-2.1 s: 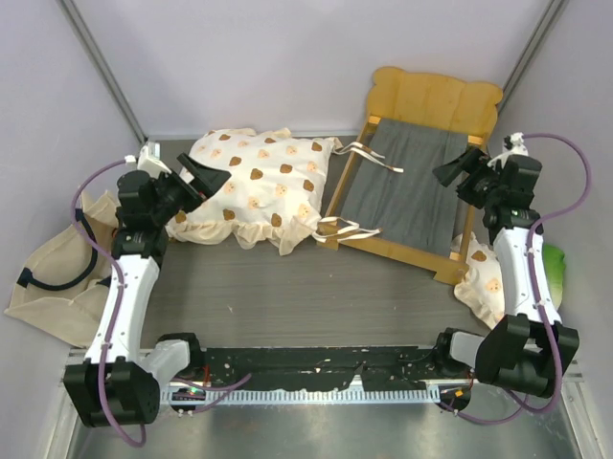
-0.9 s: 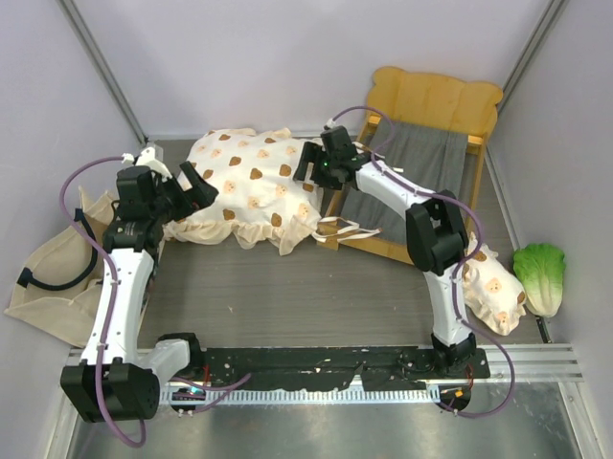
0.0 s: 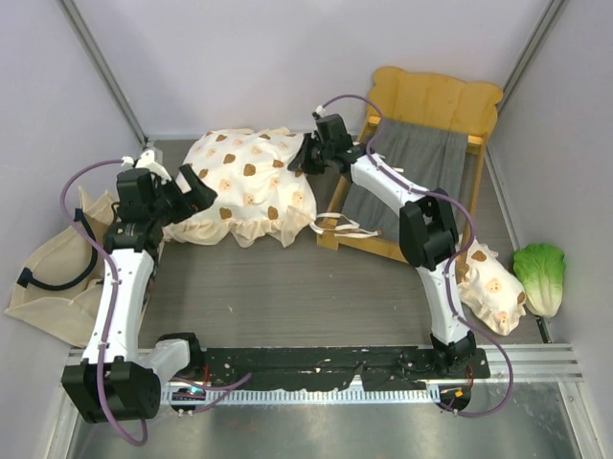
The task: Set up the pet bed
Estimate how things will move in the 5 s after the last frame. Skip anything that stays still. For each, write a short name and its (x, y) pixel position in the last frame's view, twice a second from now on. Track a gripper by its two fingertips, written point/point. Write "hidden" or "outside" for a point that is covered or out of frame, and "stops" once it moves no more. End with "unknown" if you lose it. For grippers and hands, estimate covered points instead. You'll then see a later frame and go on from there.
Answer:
large bear-print cushion: (246, 186) (304, 172) (430, 151) (426, 172) (403, 177) (402, 188) (409, 200) (408, 200) (406, 200) (402, 199) (399, 199)
robot's left gripper: (186, 206)/(215, 193) (178, 187)/(206, 172) (201, 167)/(224, 153) (239, 173)/(261, 164) (245, 176)/(266, 166) (266, 193)/(288, 185) (291, 217)/(313, 212) (315, 235)/(336, 231) (330, 244)/(348, 237) (335, 244)/(352, 238) (335, 246)/(351, 240)
robot's right gripper: (289, 169)/(289, 169) (301, 124)/(301, 124) (458, 102)/(459, 103) (440, 136)/(441, 136) (430, 100)/(430, 101) (421, 140)/(441, 160) (487, 97)/(517, 123) (474, 170)/(494, 186) (474, 185)/(480, 189) (469, 186)/(473, 189) (459, 177)/(459, 177)

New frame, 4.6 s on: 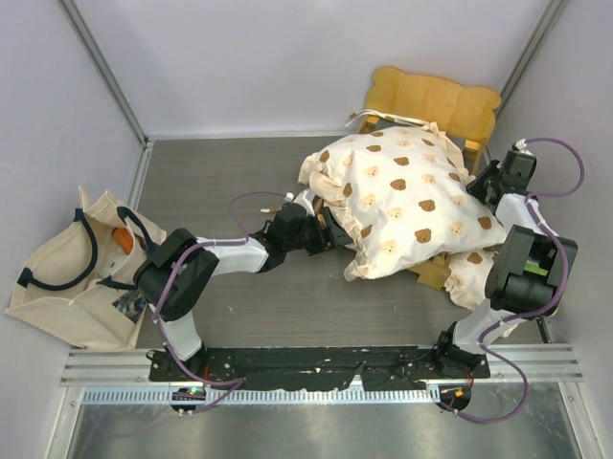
large bear-print cushion: (400, 199) (398, 199) (399, 199) (399, 199) (400, 199) (399, 200) (393, 200) (382, 199) (349, 198) (316, 202) (302, 212)
wooden pet bed frame: (404, 179) (404, 179) (404, 179) (404, 179) (405, 178) (404, 179) (400, 180) (389, 179) (366, 180) (342, 187) (334, 200)
robot's left gripper: (336, 245)/(353, 239) (337, 245)/(348, 241) (331, 246)/(343, 240) (331, 246)/(346, 240) (334, 243)/(347, 239) (336, 244)/(348, 240) (332, 244)/(344, 240) (320, 246)/(331, 242) (281, 245)/(294, 238) (236, 241)/(253, 233) (211, 241)/(234, 225)
robot's right gripper: (467, 186)/(471, 189) (459, 176)/(459, 176) (480, 137)/(504, 149) (480, 108)/(505, 112) (470, 109)/(489, 107) (483, 109)/(485, 108) (481, 111)/(485, 110) (476, 109)/(481, 107) (461, 120)/(467, 119) (439, 162)/(445, 161) (417, 195)/(438, 195)

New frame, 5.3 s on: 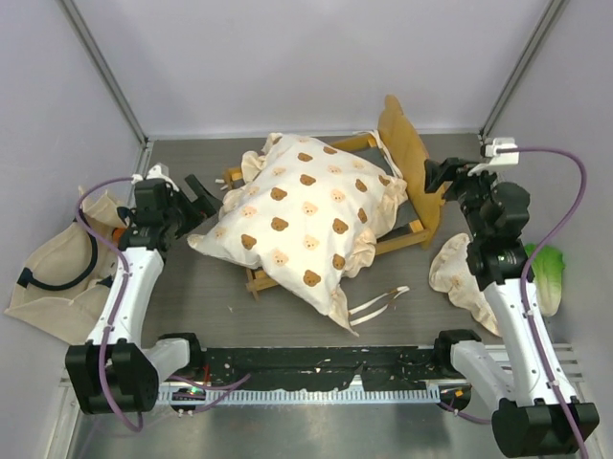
large bear-print cushion: (302, 216) (302, 216) (303, 216) (305, 211) (308, 195) (315, 180) (330, 182) (345, 173) (332, 163) (333, 186) (329, 199)
robot's left gripper: (195, 221)/(220, 203) (207, 216)/(230, 197) (244, 259)/(266, 243) (262, 242)/(263, 242) (238, 184)/(238, 183) (255, 167)/(255, 167) (257, 151)/(257, 151) (253, 158)/(253, 158) (256, 127)/(256, 127) (267, 177)/(268, 177) (265, 176)/(266, 175)
robot's right gripper: (428, 162)/(459, 161) (366, 116)/(384, 110) (336, 172)/(353, 166) (337, 176)/(337, 176) (349, 148)/(349, 148) (380, 164)/(380, 164) (391, 132)/(392, 132) (413, 126)/(413, 126) (383, 129)/(384, 129) (378, 139)/(379, 139) (382, 169)/(383, 169)

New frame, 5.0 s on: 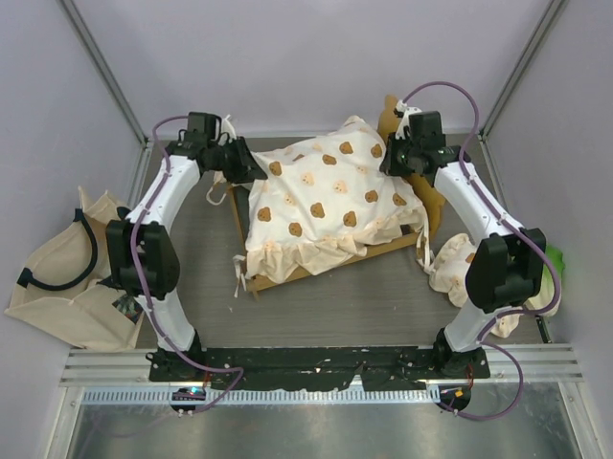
robot's left gripper: (263, 178)/(267, 176) (202, 192)/(230, 177) (197, 248)/(222, 229) (205, 255)/(228, 237) (211, 258)/(234, 242) (217, 249)/(243, 241) (219, 250)/(243, 245) (245, 246)/(266, 248) (260, 243)/(276, 251) (259, 253)/(270, 259) (262, 255)/(265, 257)
robot's right gripper: (381, 169)/(383, 169) (360, 149)/(388, 144) (285, 249)/(305, 240) (290, 242)/(308, 237) (298, 243)/(319, 237) (270, 261)/(291, 256) (282, 261)/(283, 261) (306, 236)/(306, 236) stops

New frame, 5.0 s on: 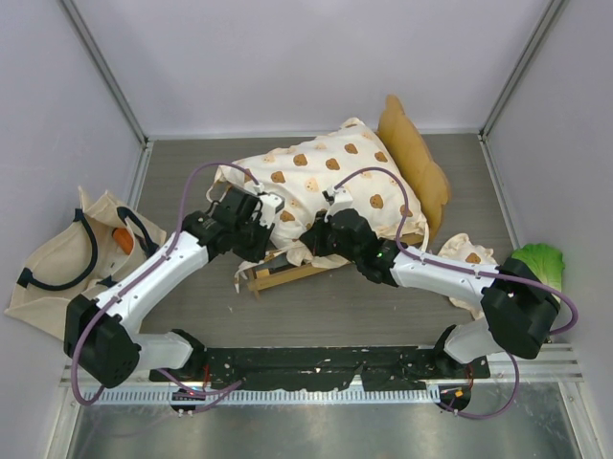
robot's left gripper: (262, 255)/(265, 256) (266, 254)/(266, 255) (287, 284)/(287, 284) (312, 288)/(312, 288) (309, 301)/(312, 301) (297, 289)/(305, 291) (272, 263)/(283, 268) (286, 265)/(292, 268) (287, 236)/(287, 236) (279, 212)/(280, 212) (282, 206)/(282, 206)
robot's right gripper: (304, 236)/(304, 236) (304, 237)/(304, 237) (301, 240)/(301, 240) (301, 244)/(302, 244) (306, 237)/(306, 236) (307, 235)/(308, 235) (308, 235)/(309, 234) (308, 235)/(309, 235) (309, 233)/(309, 233) (306, 225)/(306, 225) (304, 222)/(304, 222)

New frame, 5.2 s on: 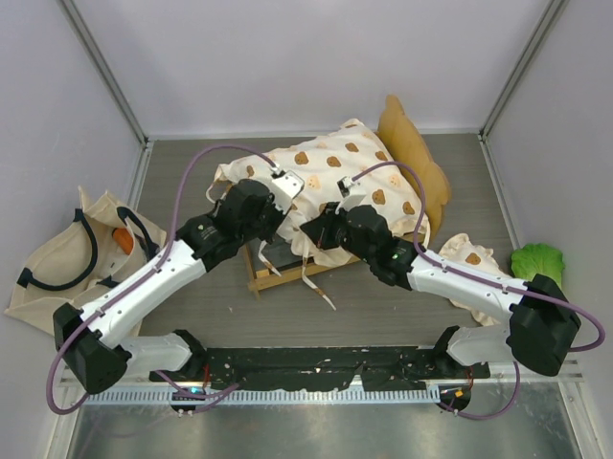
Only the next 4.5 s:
robot's left gripper: (280, 219)/(280, 219) (296, 256)/(296, 256) (305, 268)/(305, 268) (301, 275)/(301, 275) (298, 264)/(298, 264) (280, 257)/(280, 257) (275, 251)/(275, 251) (270, 239)/(271, 239) (283, 262)/(283, 262) (254, 252)/(279, 255)
robot's right gripper: (305, 225)/(305, 225) (306, 228)/(306, 228) (306, 229)/(307, 229) (306, 230)/(307, 230) (307, 230)/(308, 230) (304, 234)/(305, 234) (298, 238)/(299, 238) (296, 238)/(297, 238) (293, 240)/(294, 240) (284, 249)/(285, 249)

